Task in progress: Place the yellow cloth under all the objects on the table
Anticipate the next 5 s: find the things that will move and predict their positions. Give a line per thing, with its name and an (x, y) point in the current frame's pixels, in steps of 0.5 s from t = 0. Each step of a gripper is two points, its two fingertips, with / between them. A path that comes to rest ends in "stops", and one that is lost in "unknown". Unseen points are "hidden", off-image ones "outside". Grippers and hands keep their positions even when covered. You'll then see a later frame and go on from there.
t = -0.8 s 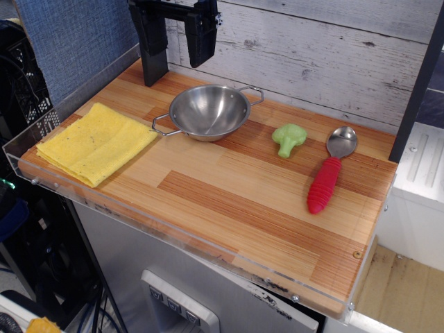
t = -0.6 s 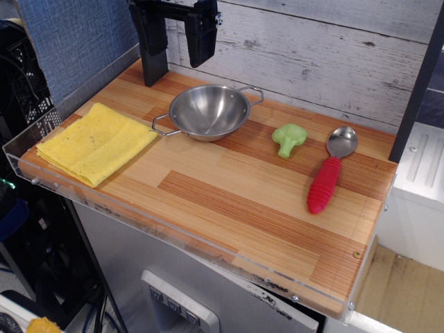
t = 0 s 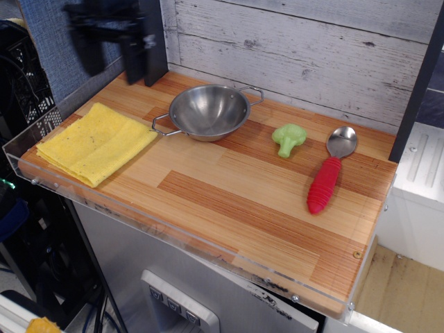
yellow cloth: (96, 143) (96, 143) (96, 143) (96, 143) (96, 143) (96, 143) (96, 144) (145, 175) (202, 204) (220, 210) (214, 205)
black robot gripper: (94, 73)/(136, 80) (29, 99)/(69, 105) (42, 123)/(83, 131) (51, 122)/(88, 135) (62, 130)/(94, 148) (65, 140)/(97, 158) (65, 147)/(99, 164) (113, 175)/(150, 193) (166, 205)/(209, 227) (179, 207)/(227, 225) (170, 181)/(221, 197)

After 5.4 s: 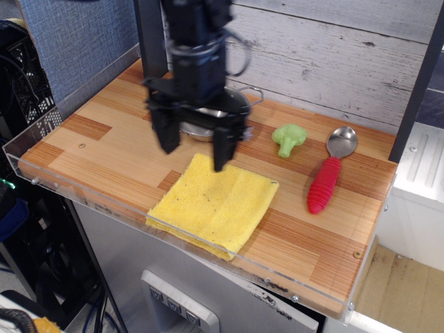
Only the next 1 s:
black robot gripper: (170, 151)/(221, 169) (172, 131)/(224, 150) (167, 119)/(218, 136)

